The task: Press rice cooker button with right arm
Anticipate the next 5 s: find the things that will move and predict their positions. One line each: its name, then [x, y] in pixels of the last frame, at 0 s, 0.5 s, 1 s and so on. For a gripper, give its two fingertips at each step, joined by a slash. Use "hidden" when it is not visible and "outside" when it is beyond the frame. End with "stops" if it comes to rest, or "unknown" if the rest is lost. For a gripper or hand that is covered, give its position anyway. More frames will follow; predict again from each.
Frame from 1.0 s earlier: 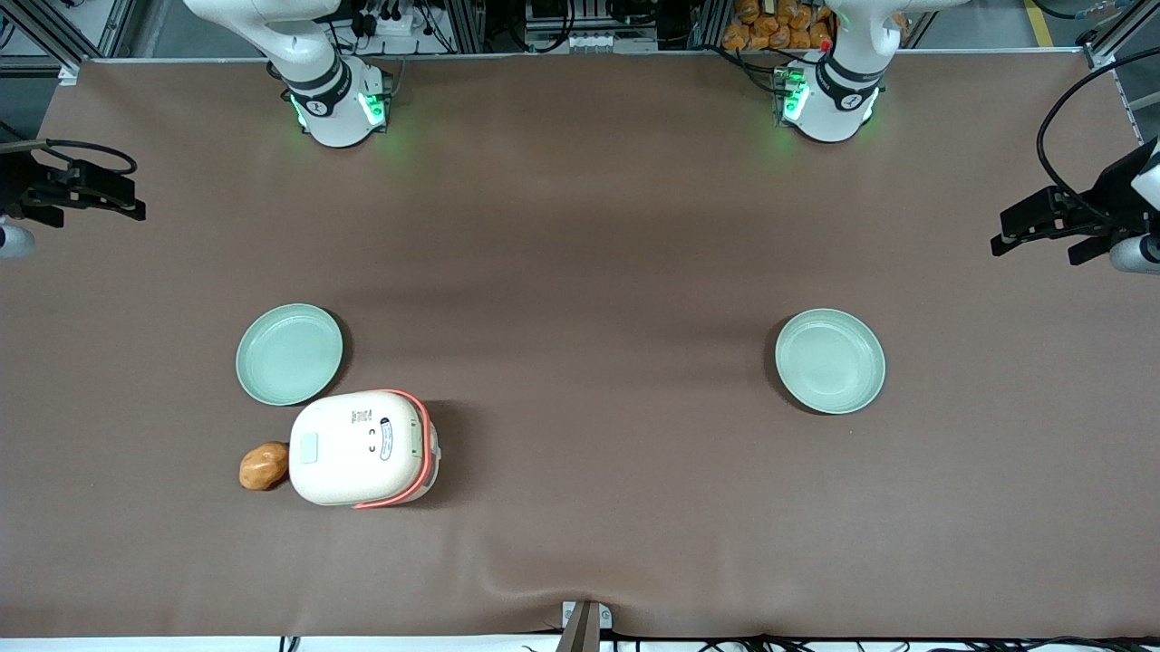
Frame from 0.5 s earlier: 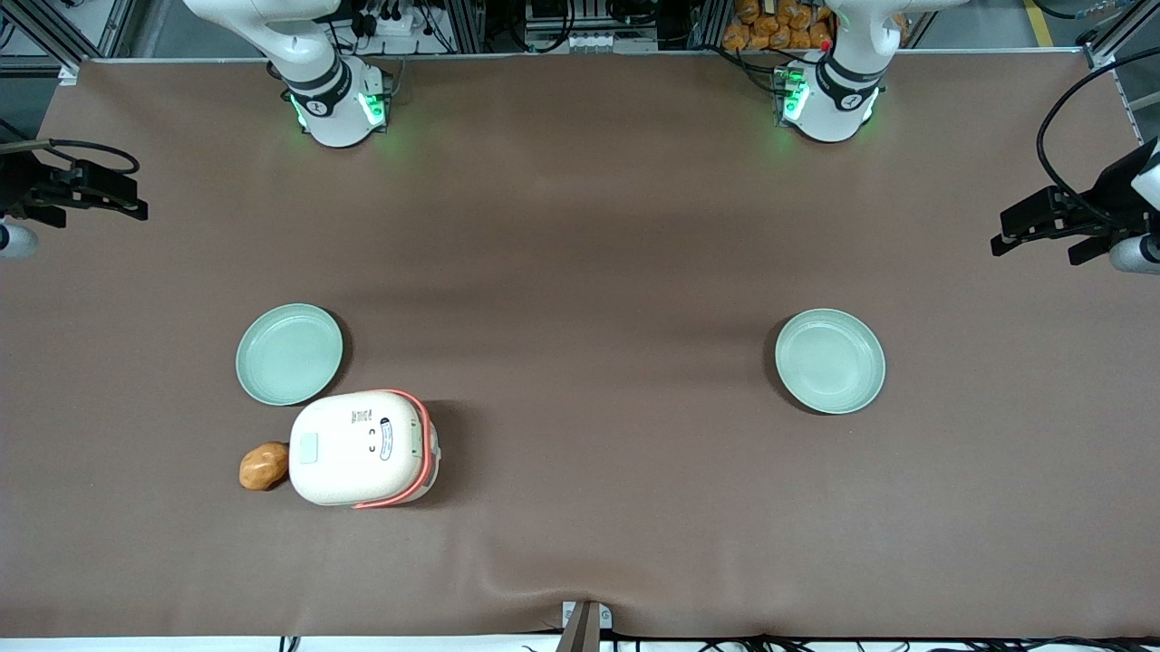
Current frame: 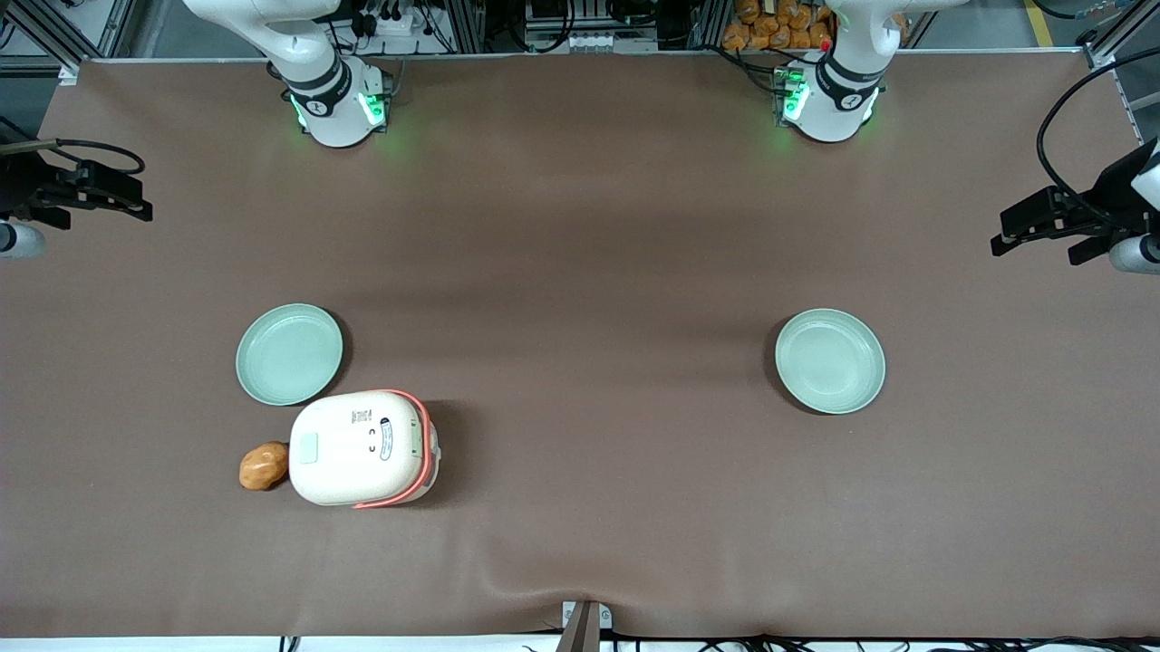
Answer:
gripper: [75, 222]/[149, 214] [69, 242]/[145, 233] [78, 243]/[154, 233] [111, 275]/[188, 259] [191, 334]/[262, 314] [270, 374]/[328, 355] [302, 418]/[323, 413] [301, 450]/[308, 449] stops

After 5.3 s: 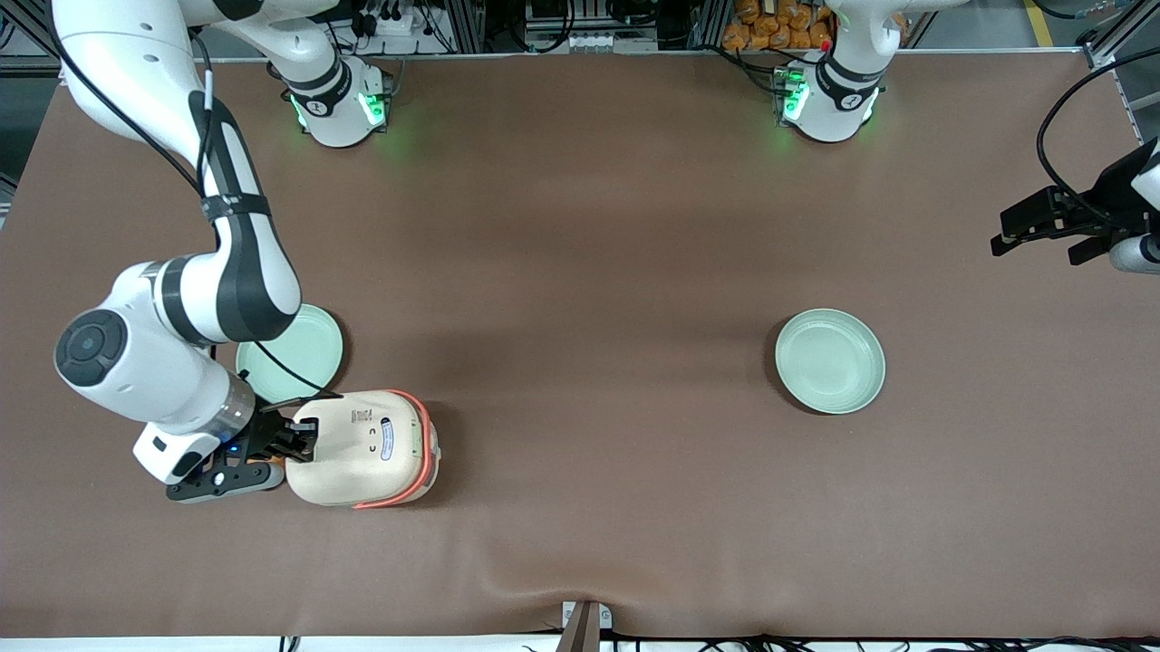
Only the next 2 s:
gripper: [303, 457]/[311, 455] [265, 428]/[290, 422] [184, 360]/[239, 349] [115, 267]/[186, 254] [46, 192]/[126, 184]

